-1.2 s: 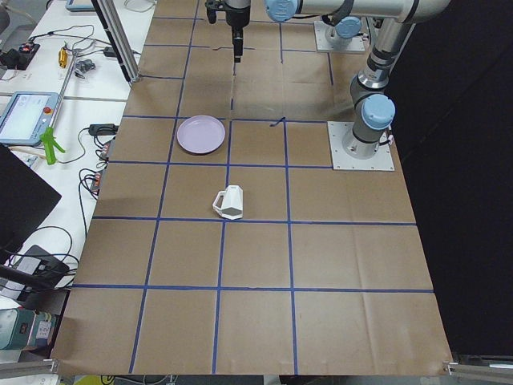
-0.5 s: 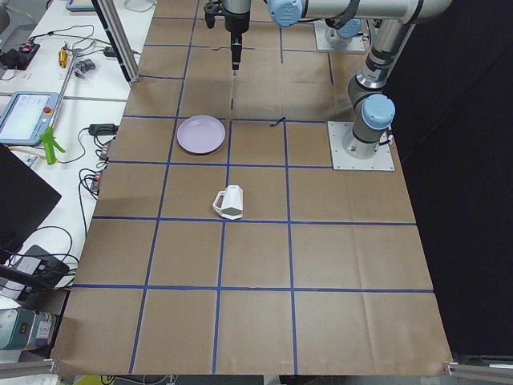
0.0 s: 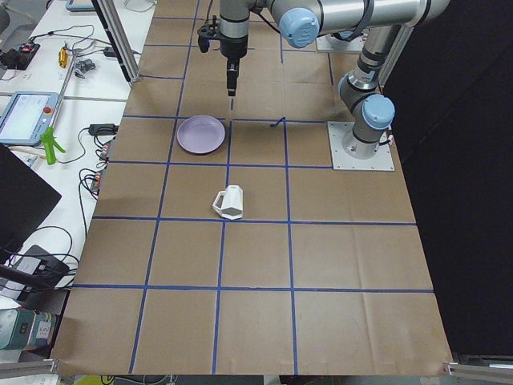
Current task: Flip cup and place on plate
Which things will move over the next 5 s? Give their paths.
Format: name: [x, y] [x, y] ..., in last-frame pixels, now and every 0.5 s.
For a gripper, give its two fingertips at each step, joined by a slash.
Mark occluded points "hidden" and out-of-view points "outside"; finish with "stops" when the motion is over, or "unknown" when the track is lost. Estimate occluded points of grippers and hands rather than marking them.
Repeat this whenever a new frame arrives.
white faceted cup: [229, 202] [229, 202] [229, 202] [229, 202] [228, 201] [228, 201] [223, 186] [213, 157] [206, 141] [200, 126] [199, 121]
robot gripper: [232, 96]/[232, 89] [233, 139]/[234, 129] [235, 182]/[236, 170] [235, 202]/[235, 190] [233, 203]/[234, 194] [232, 205]/[232, 198] [224, 191]/[225, 185] [212, 161]/[214, 153] [208, 140]/[207, 134] [203, 119]/[200, 115] [203, 111]/[198, 108]

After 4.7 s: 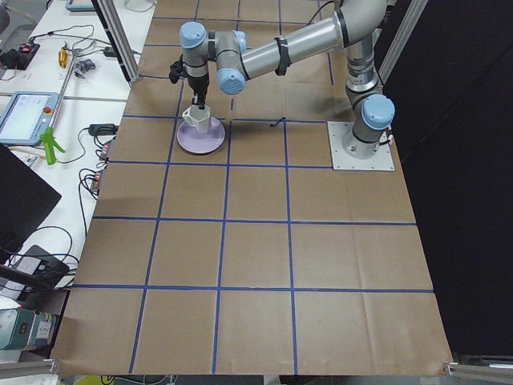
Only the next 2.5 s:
robot gripper: [201, 109]/[196, 106] [204, 113]/[199, 109] [203, 111]/[198, 106] [201, 109]/[197, 103] [209, 93]/[207, 86] [227, 65]/[225, 59]

